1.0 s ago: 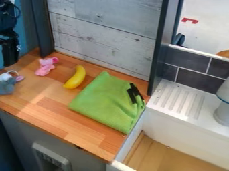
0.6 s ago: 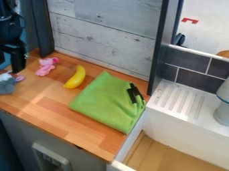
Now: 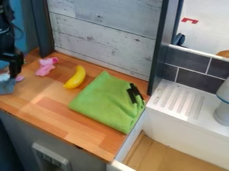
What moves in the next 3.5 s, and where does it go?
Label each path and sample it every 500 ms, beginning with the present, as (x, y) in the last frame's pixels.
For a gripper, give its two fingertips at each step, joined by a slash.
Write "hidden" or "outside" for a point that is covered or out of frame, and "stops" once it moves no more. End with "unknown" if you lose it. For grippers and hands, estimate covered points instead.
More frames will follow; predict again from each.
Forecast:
gray plush mouse toy: (7, 84) (7, 84) (4, 84) (8, 79) (26, 81) (36, 92) (34, 96) (32, 100)
black robot gripper: (0, 73)/(14, 77) (0, 84)/(15, 89) (0, 91)/(11, 94) (4, 85)/(15, 89) (18, 87)/(33, 92) (27, 98)/(43, 103) (24, 101)/(41, 108) (20, 105)/(39, 112)

